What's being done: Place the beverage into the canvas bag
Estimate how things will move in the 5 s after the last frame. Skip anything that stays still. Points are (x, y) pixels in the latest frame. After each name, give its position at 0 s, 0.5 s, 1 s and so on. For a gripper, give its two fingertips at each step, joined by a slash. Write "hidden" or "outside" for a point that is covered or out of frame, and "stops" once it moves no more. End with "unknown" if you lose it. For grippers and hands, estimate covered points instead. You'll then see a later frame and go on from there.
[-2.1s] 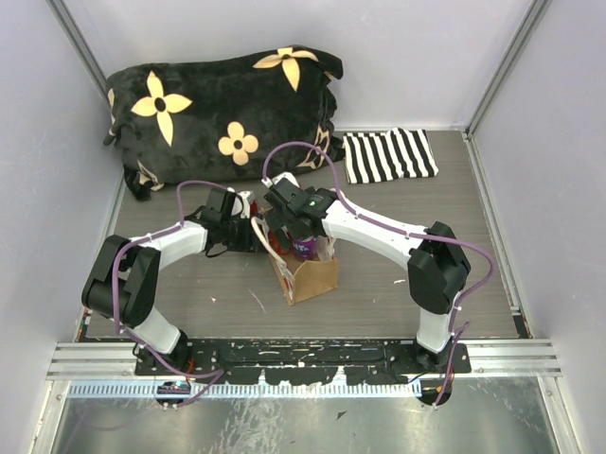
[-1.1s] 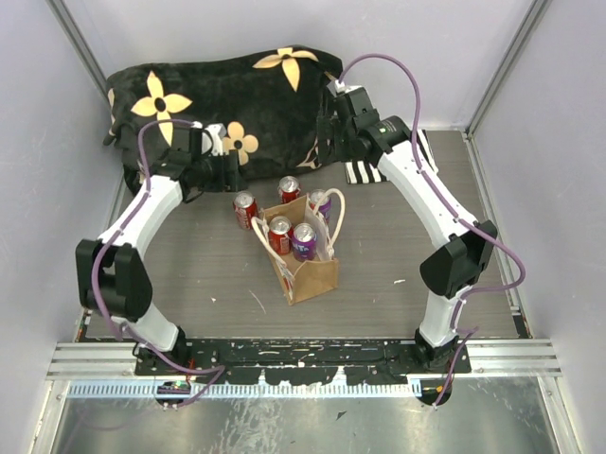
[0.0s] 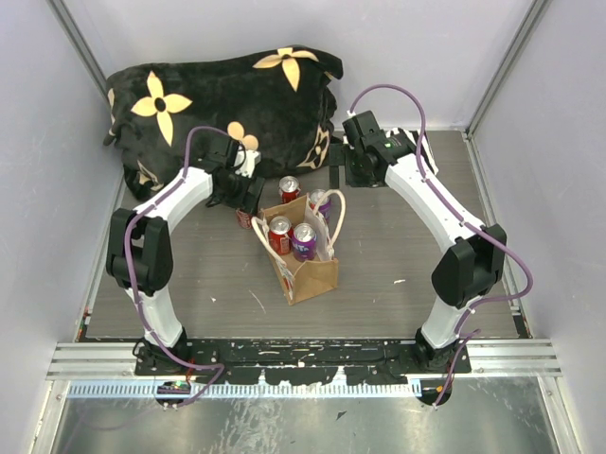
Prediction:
red soda can: (245, 210) (246, 208) (251, 172) (298, 193) (293, 244) (289, 253) (287, 257) (286, 259) (286, 259) (286, 259) hidden
robot's left gripper: (233, 206)/(256, 213) (237, 204)/(256, 210) (237, 167)/(257, 174) (282, 179)/(298, 191) (280, 229)/(293, 245) (278, 237)/(291, 253) (275, 243)/(288, 259) (274, 245)/(287, 261) (272, 243)/(291, 265) (282, 232)/(301, 254) (296, 265)/(305, 292)
robot's right gripper: (336, 186)/(370, 185) (334, 188)/(368, 188) (335, 192)/(369, 192) (337, 194)/(371, 194) (341, 201)/(375, 201) (342, 203)/(376, 203) (342, 203)/(376, 203) (342, 203)/(377, 203) (342, 203)/(376, 204) (341, 201)/(375, 202) (336, 167)/(369, 167)

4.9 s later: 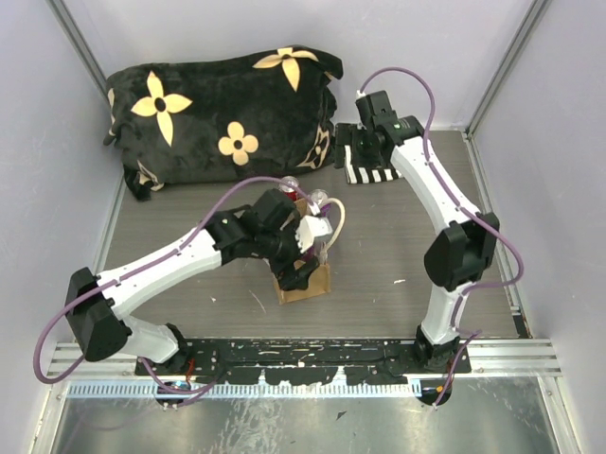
purple soda can: (320, 205) (320, 205) (320, 205) (320, 205) (320, 205) (321, 206) (324, 201) (335, 167) (306, 182) (314, 212) (307, 240)
robot's left gripper: (297, 259)/(307, 286) (297, 283)/(301, 312) (295, 288)/(295, 318) (295, 288)/(294, 319) (293, 289)/(293, 320) (292, 290)/(292, 320) (289, 286)/(290, 317) (282, 281)/(282, 314) (292, 268)/(294, 303) (261, 205)/(282, 230) (227, 202)/(254, 213)
robot's right gripper: (337, 167)/(369, 168) (335, 170)/(364, 170) (315, 183)/(343, 182) (307, 190)/(336, 188) (303, 201)/(332, 199) (308, 205)/(331, 203) (312, 204)/(334, 202) (324, 157)/(348, 158) (295, 175)/(320, 171) (301, 207)/(326, 202) (294, 232)/(319, 225)

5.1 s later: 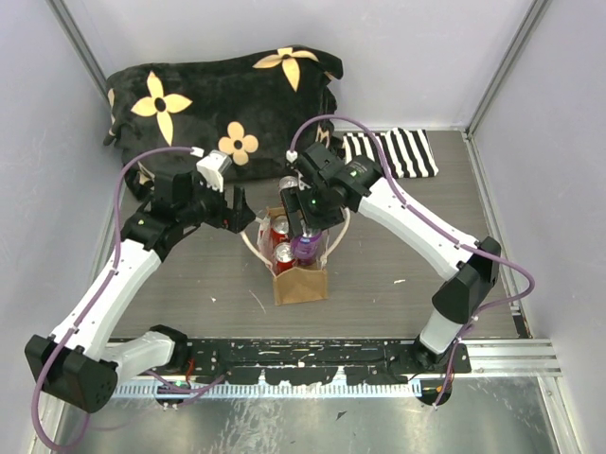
purple soda can: (306, 244) (314, 256) (314, 260) (311, 265) stops
robot's left gripper: (228, 204)/(255, 215) (232, 205)/(258, 215) (233, 207)/(258, 217) (232, 209)/(258, 220) (233, 209)/(258, 220) (237, 209)/(260, 223) (260, 217)/(275, 245) (274, 230)/(282, 265) (244, 245)/(255, 281) stops
robot's right gripper: (293, 236)/(318, 229) (300, 257)/(326, 250) (299, 261)/(324, 253) (298, 268)/(322, 260) (297, 269)/(321, 262) (298, 265)/(327, 255) (291, 218)/(322, 210) (300, 165)/(328, 162) (284, 181)/(311, 177) (273, 188)/(300, 181) (280, 200)/(302, 193)

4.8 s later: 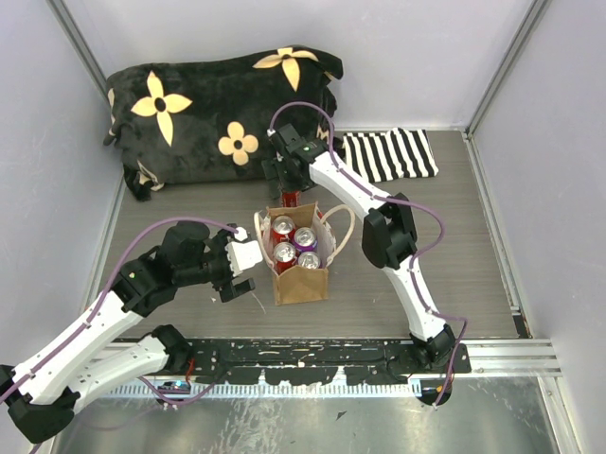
red soda can: (289, 192) (290, 192) (301, 177) (314, 173) (319, 183) (308, 198) (297, 235) (290, 254) (284, 254) (283, 258) (285, 262)
robot's left gripper: (243, 248)/(254, 283) (243, 247)/(254, 282) (252, 241)/(260, 276) (273, 226)/(281, 262) (283, 252)/(283, 289) (270, 253)/(272, 290) (240, 249)/(250, 286) (239, 254)/(249, 290) stops
robot's right gripper: (276, 198)/(302, 190) (281, 198)/(302, 192) (289, 182)/(311, 176) (307, 167)/(331, 163) (310, 182)/(335, 177) (298, 195)/(322, 188) (292, 238)/(315, 227) (278, 256)/(300, 244) (272, 249)/(295, 237) (271, 257)/(294, 244) (276, 269)/(298, 256)

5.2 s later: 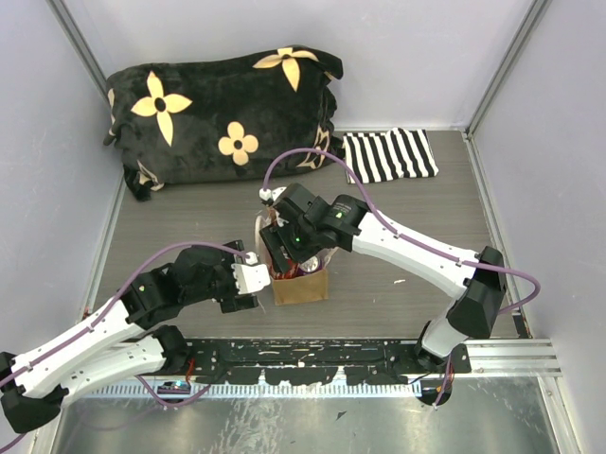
robot's right gripper: (276, 269)/(298, 255) (275, 269)/(297, 255) (278, 272)/(299, 257) (287, 276)/(308, 260) (280, 278)/(300, 262) (281, 283)/(301, 268) (280, 285)/(301, 270) (273, 277)/(300, 257) (279, 262)/(293, 252) (294, 268)/(301, 264) (289, 271)/(294, 268)

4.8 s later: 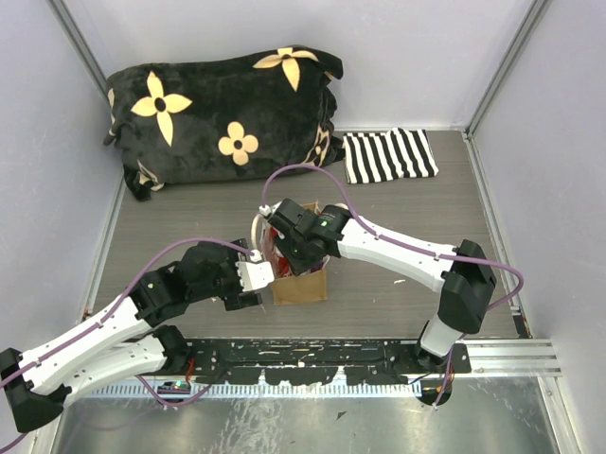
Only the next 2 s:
robot's left gripper: (244, 255)/(254, 290) (243, 255)/(253, 289) (243, 255)/(253, 289) (245, 242)/(259, 276) (227, 217)/(253, 243)
robot's right gripper: (294, 272)/(300, 268) (282, 271)/(288, 268) (274, 273)/(280, 269) (271, 247)/(301, 231) (331, 169)/(366, 169)

